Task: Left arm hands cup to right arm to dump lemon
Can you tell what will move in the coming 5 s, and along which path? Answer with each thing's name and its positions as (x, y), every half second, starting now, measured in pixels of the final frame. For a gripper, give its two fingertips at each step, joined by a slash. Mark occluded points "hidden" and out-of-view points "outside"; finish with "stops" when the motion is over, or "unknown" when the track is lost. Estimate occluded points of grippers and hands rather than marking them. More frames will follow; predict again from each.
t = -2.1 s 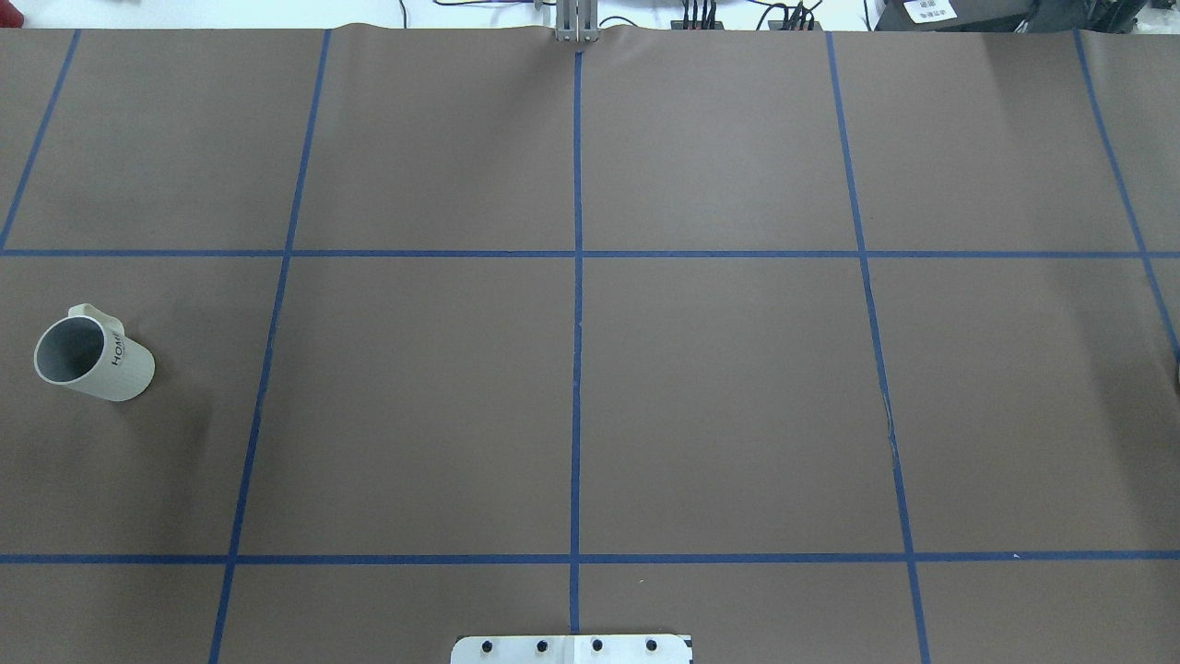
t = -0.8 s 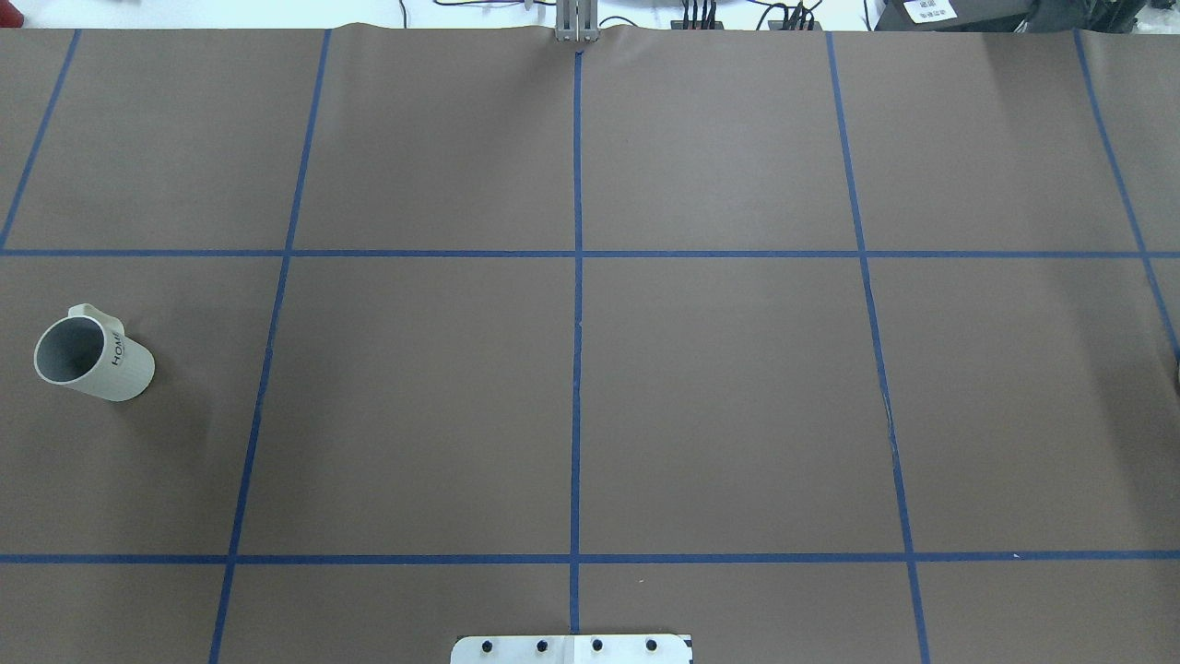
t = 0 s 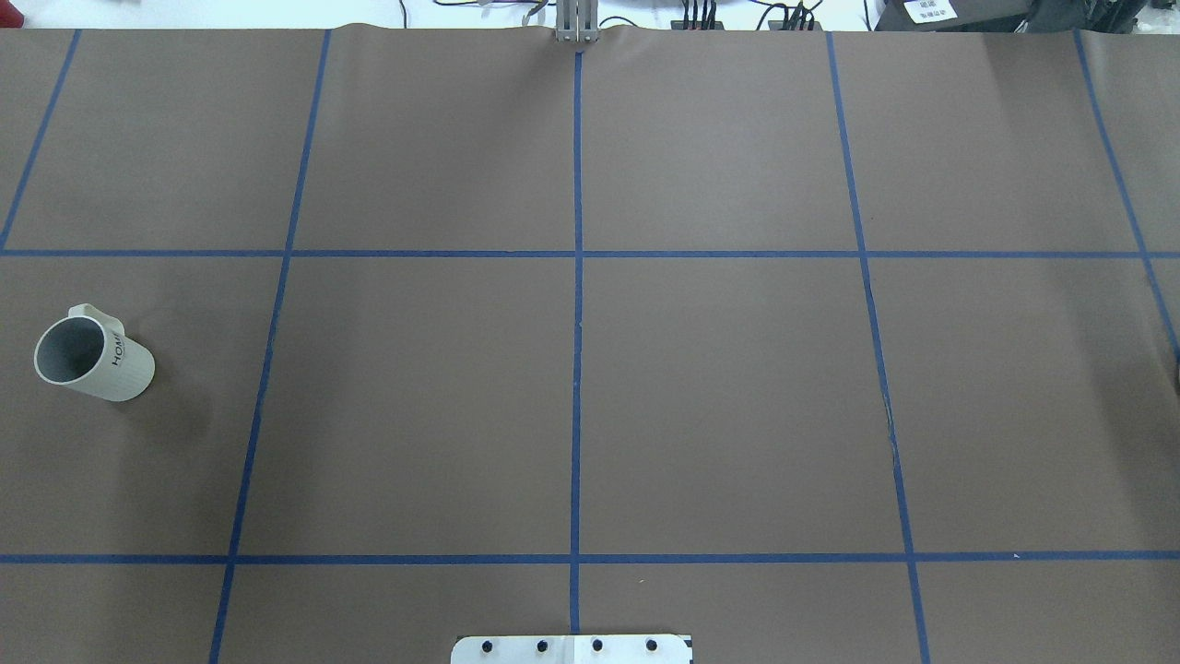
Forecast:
white mug: (94, 356) (94, 356) (94, 356) (96, 356) (101, 356) (101, 349) (120, 290) (145, 210) (241, 144) (410, 149) (486, 158)
robot's left gripper: outside outside/(45, 332) (31, 354)/(97, 350) (72, 358)/(86, 357) (65, 354)/(87, 353) (55, 343)/(71, 342) (60, 334)/(62, 334) (82, 221)/(85, 220) (189, 140)/(192, 138) (373, 150)/(376, 149) (447, 160)/(449, 158)
robot's right gripper: outside outside outside outside outside outside outside outside (1114, 152)/(1178, 136) (873, 126)/(937, 105) (707, 177)/(764, 147)

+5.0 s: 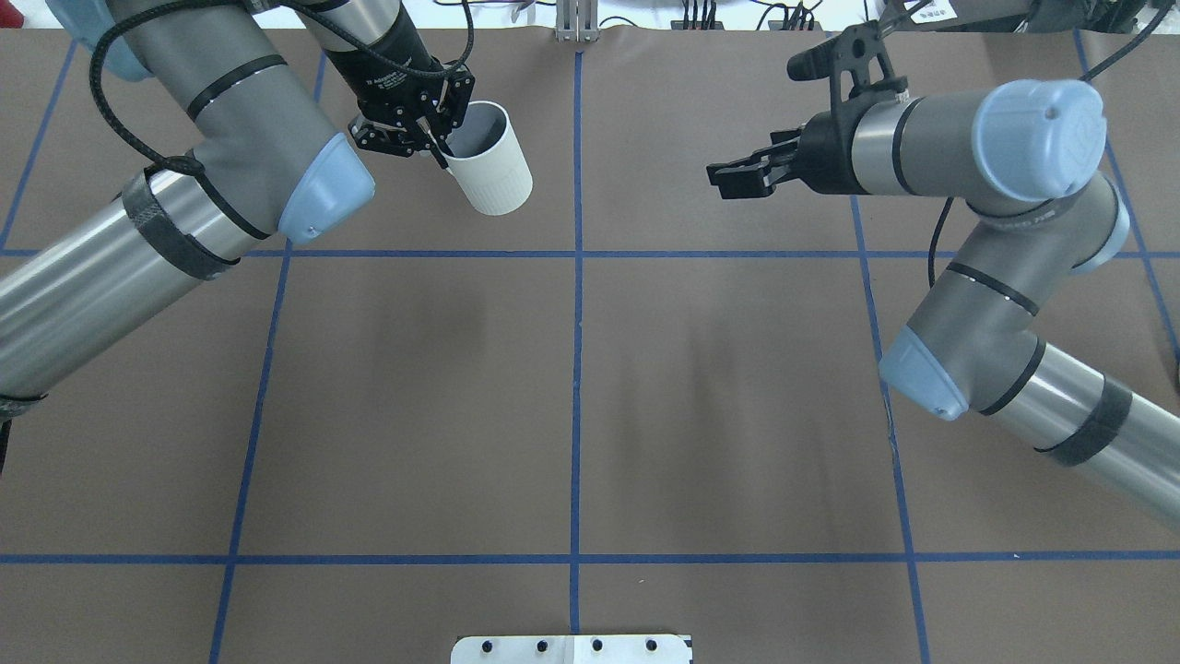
white mug: (487, 159) (526, 145) (558, 166) (585, 195) (608, 216) (616, 224) (618, 226) (617, 228) (646, 208) (801, 177) (1001, 199)
robot's left gripper: (447, 160)/(450, 158) (486, 144)/(489, 143) (515, 164)/(518, 163) (551, 203)/(554, 202) (569, 222)/(571, 221) (577, 228)/(579, 226) (581, 233)/(584, 231) (566, 237)/(604, 218) (534, 216)/(608, 177) (513, 184)/(587, 145) (499, 190)/(573, 150)
robot's right gripper: (706, 178)/(763, 148) (617, 250)/(673, 211) (592, 263)/(649, 222) (595, 264)/(652, 220) (594, 267)/(650, 222) (593, 269)/(650, 225) (592, 271)/(646, 229) (589, 275)/(640, 238) (613, 258)/(665, 223) (754, 212)/(810, 180) (962, 233)/(1024, 203)

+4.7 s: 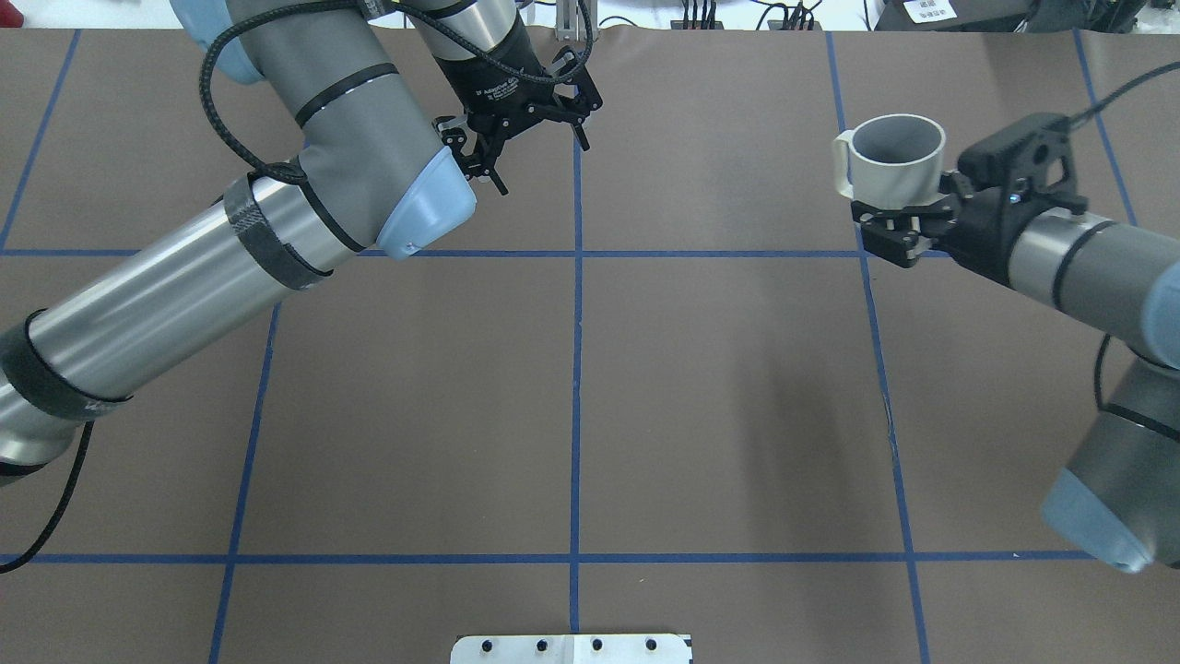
white mug: (894, 166) (1090, 227) (1162, 283) hidden hidden hidden hidden hidden hidden hidden hidden
robot's left gripper: (506, 186)/(579, 147) (499, 190)/(572, 151) (500, 187)/(574, 147) (500, 183)/(575, 144) (501, 178)/(576, 138) (497, 171)/(573, 130) (492, 160)/(568, 118) (486, 150)/(562, 106) stops
robot's right gripper: (851, 212)/(911, 181) (1034, 258)/(1095, 232) (1156, 307)/outside outside outside outside outside outside outside outside outside

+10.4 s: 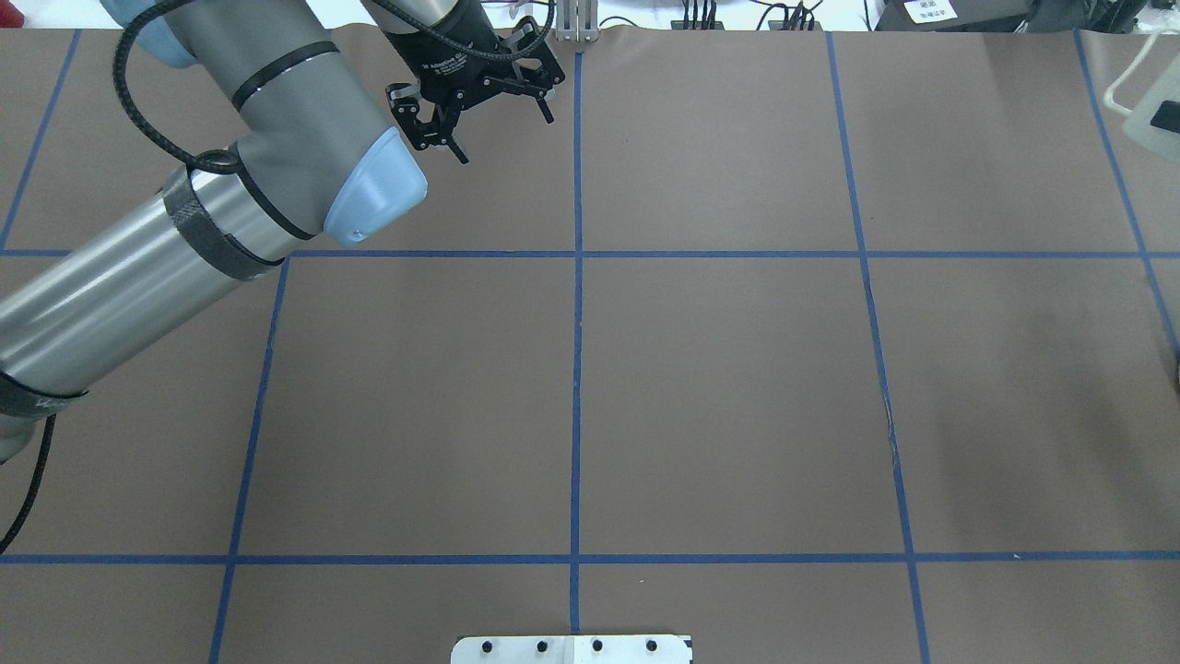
white mug: (1163, 96) (1081, 64) (920, 75) (813, 106) (706, 137) (667, 148) (641, 156) stops
robot's left gripper: (468, 154)/(545, 118) (463, 153)/(540, 119) (458, 157)/(534, 124) (456, 164)/(532, 134) (466, 161)/(543, 131) (486, 165)/(564, 133) (508, 159)/(584, 124) (539, 158)/(605, 127) (557, 166)/(611, 142) (569, 170)/(606, 153) (578, 176)/(607, 164)
robot's right gripper: (1148, 114)/outside (1028, 96)/(1088, 81) (869, 122)/(935, 95) (748, 150)/(813, 120) (671, 179)/(735, 147) (640, 198)/(703, 165) (620, 200)/(683, 167) stops

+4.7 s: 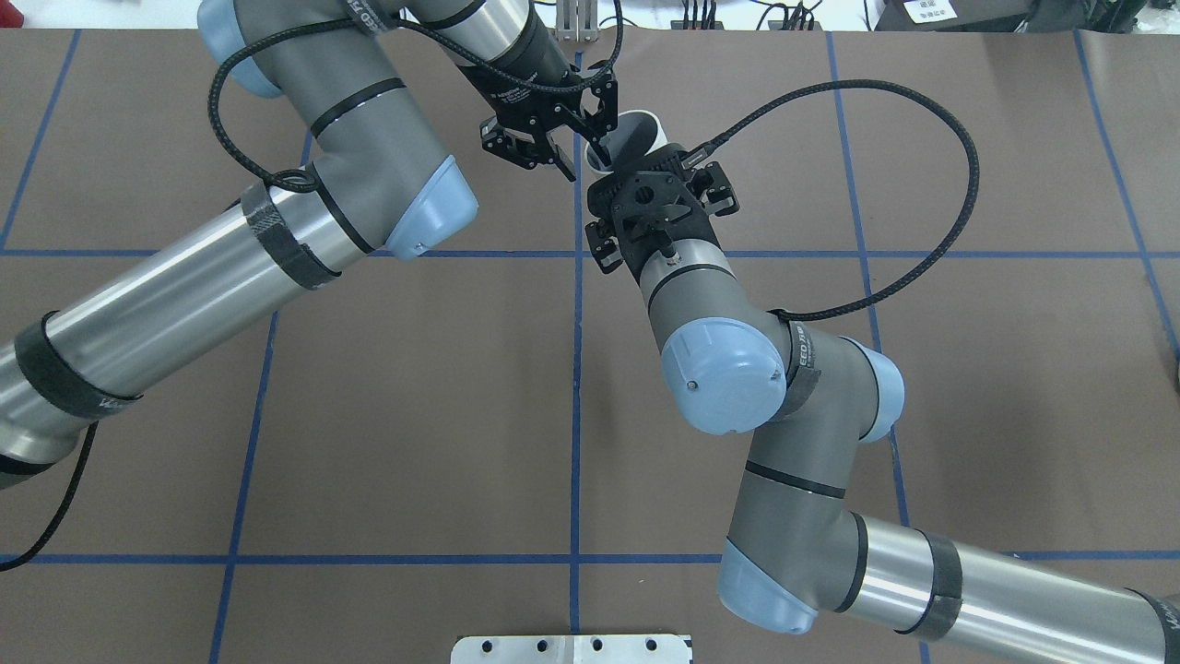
white mug: (632, 159) (632, 159) (632, 159) (632, 159) (630, 147) (595, 100) (508, 48) (374, 39) (242, 56) (140, 166) (92, 242)
robot's left gripper: (573, 173)/(606, 158) (583, 177)/(607, 167) (593, 180)/(607, 174) (596, 177)/(599, 175) (592, 165)/(595, 163) (556, 109)/(559, 107) (474, 45)/(477, 44) (351, 0)/outside (191, 44)/(194, 44) (92, 161)/(96, 161) (48, 255)/(51, 255)
robot's right gripper: (610, 202)/(675, 169) (610, 202)/(675, 169) (610, 201)/(675, 169) (609, 203)/(679, 168) (610, 205)/(682, 169) (609, 204)/(682, 168) (607, 199)/(681, 162) (642, 139)/(716, 105) (767, 58)/(840, 44) (905, 31)/(984, 35) (1053, 87)/(1140, 75)

